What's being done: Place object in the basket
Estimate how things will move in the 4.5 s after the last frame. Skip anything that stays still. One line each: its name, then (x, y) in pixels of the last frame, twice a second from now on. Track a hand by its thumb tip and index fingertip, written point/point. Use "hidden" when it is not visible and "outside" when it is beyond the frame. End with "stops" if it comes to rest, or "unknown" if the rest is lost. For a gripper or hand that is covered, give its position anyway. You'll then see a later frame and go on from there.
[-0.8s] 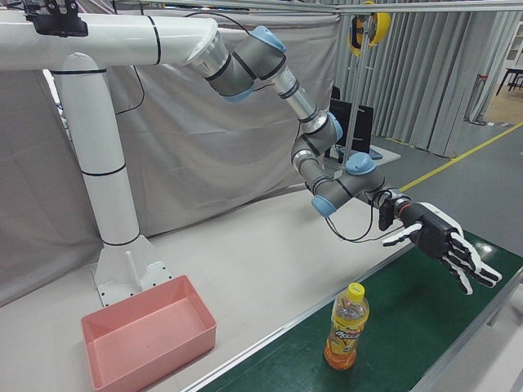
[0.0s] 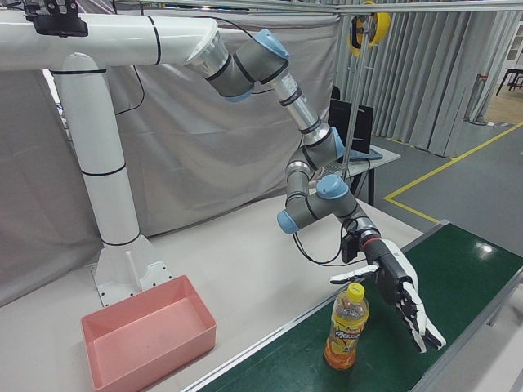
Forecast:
iced tea bottle with yellow cap: (346, 328) (346, 328) (346, 328) (344, 327) (341, 325) (303, 317) (251, 307) (199, 298) (175, 297) (157, 298)
five-fingered robot hand: (332, 280)/(444, 344) (321, 285)/(429, 355) (310, 290)/(415, 367) (307, 300)/(383, 352) (306, 311)/(349, 333) (271, 306)/(298, 324) (225, 294)/(240, 318) (178, 282)/(183, 312) (157, 280)/(158, 308) (142, 280)/(141, 305)

